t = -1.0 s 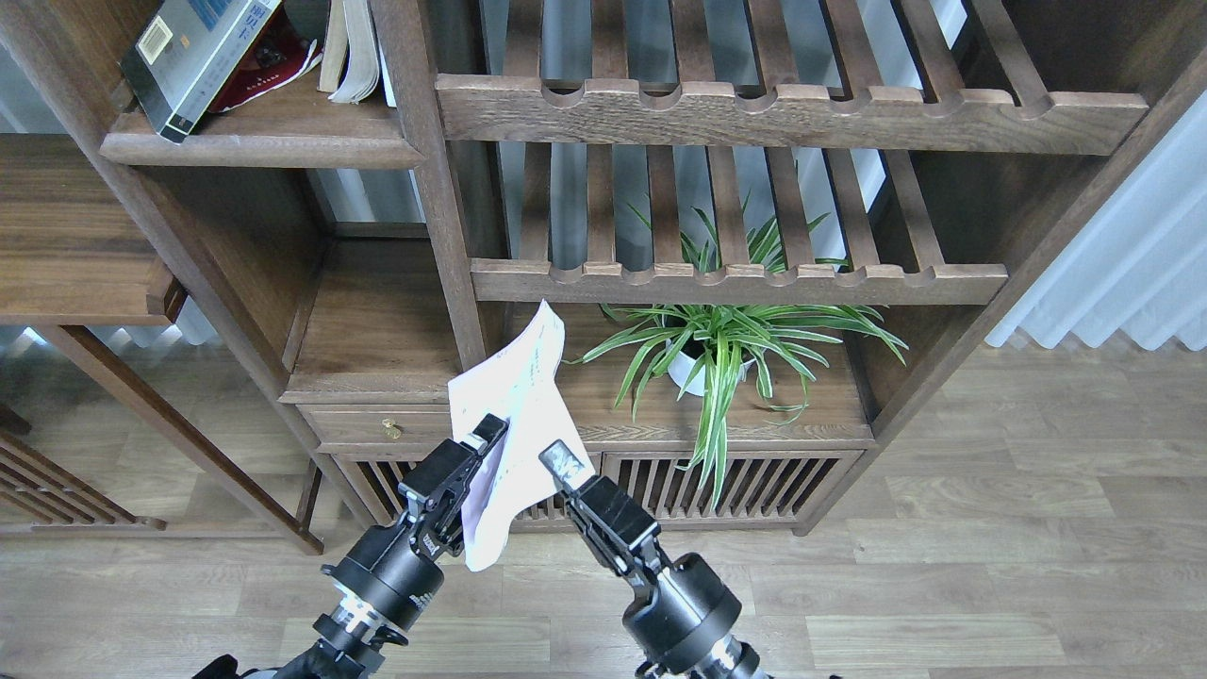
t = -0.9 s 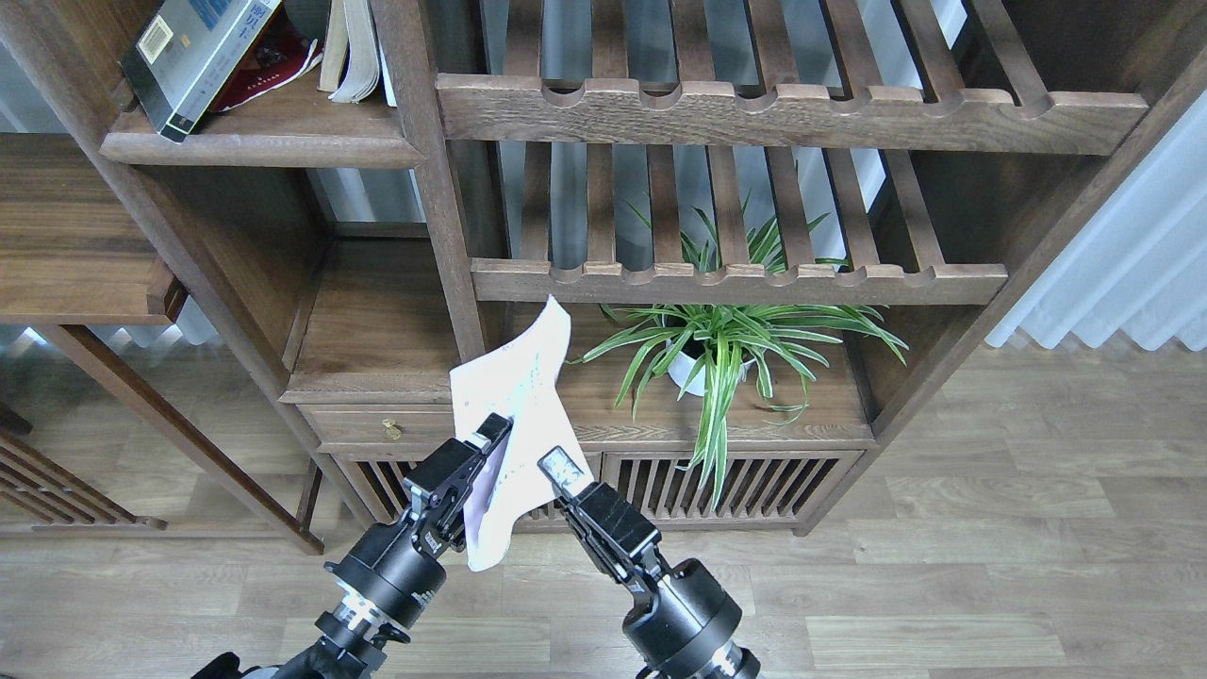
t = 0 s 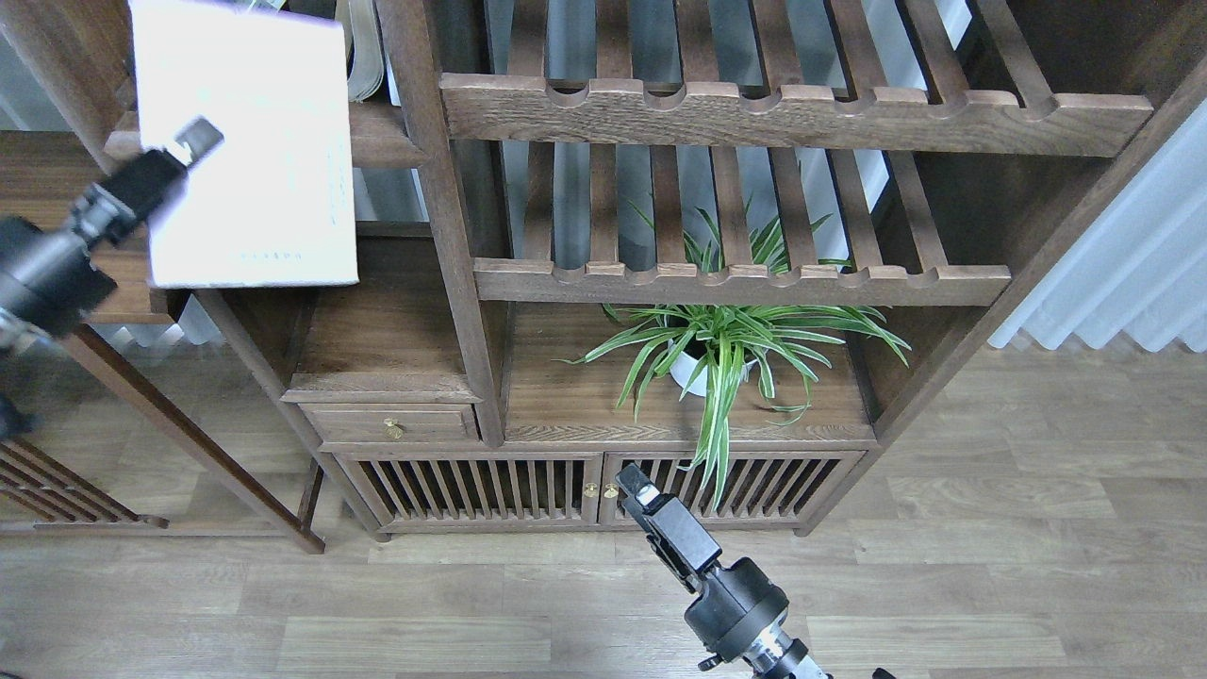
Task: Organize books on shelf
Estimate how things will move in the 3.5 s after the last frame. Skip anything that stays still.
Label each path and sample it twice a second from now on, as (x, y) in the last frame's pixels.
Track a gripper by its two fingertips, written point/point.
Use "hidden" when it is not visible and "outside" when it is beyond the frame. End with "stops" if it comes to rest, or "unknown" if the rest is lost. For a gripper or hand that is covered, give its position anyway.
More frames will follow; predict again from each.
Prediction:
white paperback book: (247, 145) (121, 23) (121, 9) (149, 3) (183, 19) (164, 45) stops
robot's left gripper: (209, 68)/(209, 68) outside outside outside outside outside outside unknown
robot's right gripper: (657, 455)/(589, 513) (660, 451)/(592, 508) (678, 446)/(609, 499) (679, 445)/(609, 497) (680, 444)/(610, 496) (680, 447)/(610, 498) (681, 394)/(607, 439) unknown

